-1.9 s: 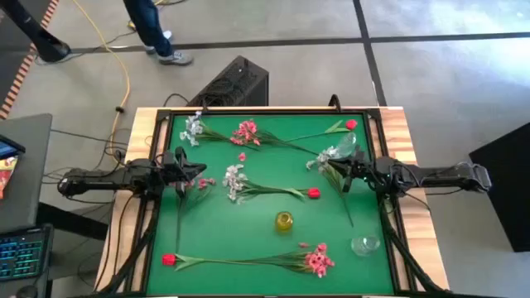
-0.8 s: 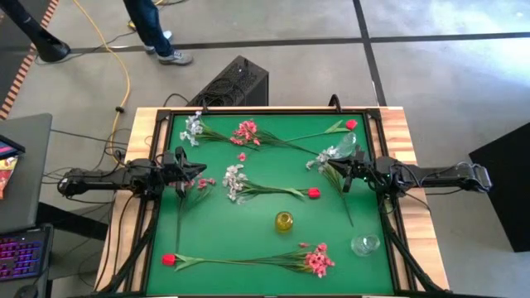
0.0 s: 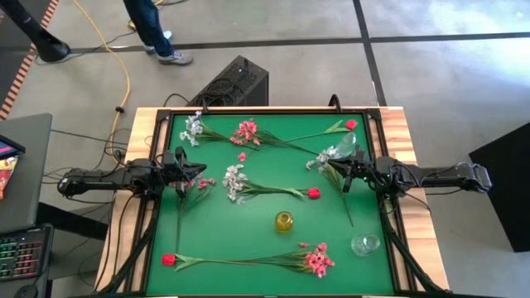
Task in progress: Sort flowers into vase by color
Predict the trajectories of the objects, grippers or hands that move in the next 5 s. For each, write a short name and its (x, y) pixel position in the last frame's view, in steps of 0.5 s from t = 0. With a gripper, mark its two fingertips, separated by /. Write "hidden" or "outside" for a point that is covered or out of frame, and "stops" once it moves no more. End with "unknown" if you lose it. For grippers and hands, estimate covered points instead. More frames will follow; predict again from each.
white flower bunch: (331, 171) (331, 171) (331, 171) (331, 171) (331, 171) (331, 171) (331, 171) (331, 171) (331, 171) (331, 171) (317, 165)
robot's left gripper: (207, 168)/(207, 168) (207, 169)/(207, 169) (208, 175)/(208, 175) (206, 171)/(206, 171) (203, 159)/(203, 159) (217, 148)/(217, 154) (221, 144)/(224, 157) (219, 141)/(223, 154) stops
robot's right gripper: (328, 162)/(328, 161) (328, 162)/(328, 161) (328, 162)/(328, 161) (329, 159)/(329, 157) (330, 156)/(331, 154) (327, 154)/(328, 152) (319, 177)/(322, 170) (335, 183)/(347, 175) (334, 190)/(345, 183) (334, 190)/(342, 186) (327, 184)/(328, 183)

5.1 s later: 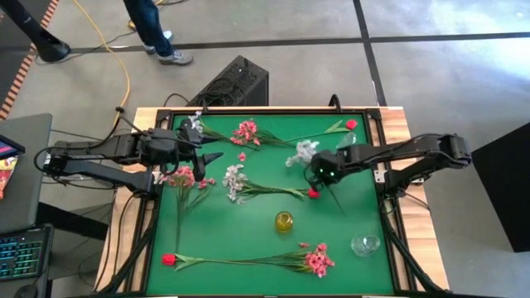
white flower bunch: (313, 164) (314, 124) (342, 95) (359, 89) (360, 92) (360, 93) (360, 92) (357, 93) (350, 98) (347, 102) (345, 106)
robot's right gripper: (322, 181)/(323, 180) (315, 147)/(316, 146) (340, 113)/(341, 112) (353, 105)/(354, 104) (354, 107)/(355, 106) (354, 108)/(355, 108) (355, 106)/(357, 106) (351, 107)/(353, 107) (350, 113)/(352, 112) (351, 115)/(352, 114) (346, 121)/(352, 117)

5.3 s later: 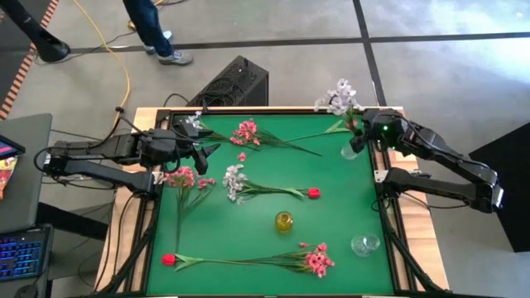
robot's left gripper: (214, 132)/(221, 144) (214, 132)/(221, 144) (214, 132)/(221, 145) (214, 132)/(221, 145) (214, 133)/(221, 145) (216, 133)/(223, 145) (223, 140)/(229, 152) stops
robot's right gripper: (351, 128)/(361, 120) (362, 139)/(373, 132) (357, 150)/(367, 144) (349, 133)/(359, 124) (351, 151)/(358, 145) (362, 129)/(363, 129) (374, 116)/(374, 116) (385, 112)/(385, 112) (382, 107)/(382, 107) (377, 106)/(377, 107) (392, 102)/(392, 102)

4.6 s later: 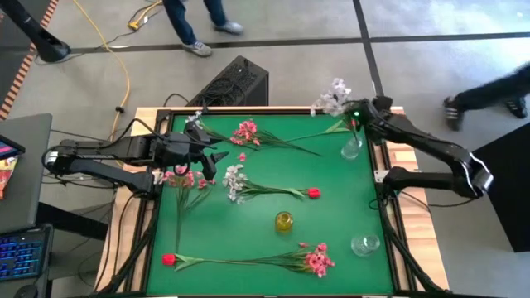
white flower bunch: (205, 132) (205, 132) (205, 132) (205, 132) (205, 132) (205, 134) (204, 136) (203, 140) (202, 152) (201, 165) (210, 177)
robot's left gripper: (222, 140)/(229, 152) (222, 140)/(228, 152) (222, 140)/(228, 152) (218, 137)/(225, 145) (217, 131)/(221, 140) (217, 134)/(217, 143) (215, 134)/(214, 142) (209, 143)/(209, 143) (208, 152)/(208, 152) (209, 159)/(209, 159) (225, 165)/(225, 165)
robot's right gripper: (380, 105)/(381, 105) (388, 103)/(388, 103) (341, 140)/(341, 140) (315, 166)/(315, 165) (311, 174)/(311, 173) (311, 177)/(311, 177) (312, 180)/(312, 179) (312, 180)/(312, 180) (309, 177)/(309, 176) (305, 172)/(305, 172) (278, 157)/(278, 153)

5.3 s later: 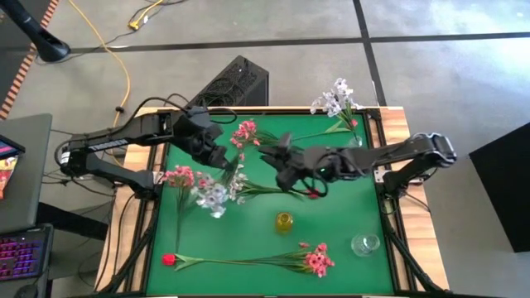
white flower bunch: (219, 185) (218, 188) (217, 189) (217, 190) (221, 190) (270, 147) (335, 100) (372, 81) (385, 85) (399, 88) (406, 90)
robot's left gripper: (232, 168)/(233, 169) (232, 173)/(232, 173) (231, 174)/(232, 174) (232, 172)/(233, 173) (235, 146)/(237, 149) (231, 105)/(232, 114) stops
robot's right gripper: (261, 155)/(259, 147) (253, 151)/(249, 144) (249, 147)/(246, 140) (247, 149)/(247, 148) (251, 157)/(251, 156) (288, 151)/(288, 150) (339, 132)/(340, 131) (364, 119)/(364, 119) (373, 118)/(374, 118) stops

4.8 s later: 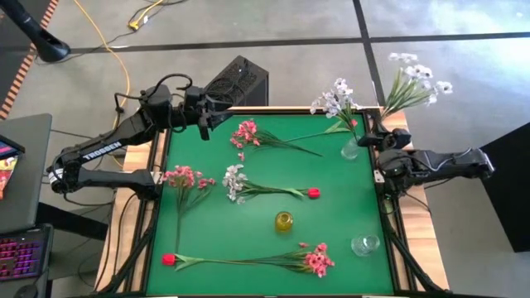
white flower bunch: (340, 108) (340, 108) (340, 108) (340, 106) (341, 103) (343, 101) (334, 107) (326, 124) (334, 118) stops
white flower bunch: (407, 89) (405, 91) (404, 93) (399, 95) (387, 97) (374, 100) (366, 104) (355, 103) (361, 108) stops
robot's left gripper: (232, 105)/(234, 112) (232, 106)/(234, 113) (233, 110)/(234, 117) (233, 111)/(234, 118) (233, 113)/(234, 120) (233, 114)/(234, 121) (233, 114)/(234, 121) (233, 114)/(234, 121) (233, 114)/(234, 121) (233, 115)/(234, 123) (232, 122)/(233, 129)
robot's right gripper: (375, 120)/(376, 120) (371, 120)/(372, 121) (372, 119)/(373, 119) (368, 119)/(369, 119) (361, 122)/(362, 123) (354, 126)/(355, 126) (350, 128)/(354, 128) (345, 131)/(355, 129) (344, 125)/(356, 121) (336, 134)/(345, 125) (328, 162)/(333, 152)

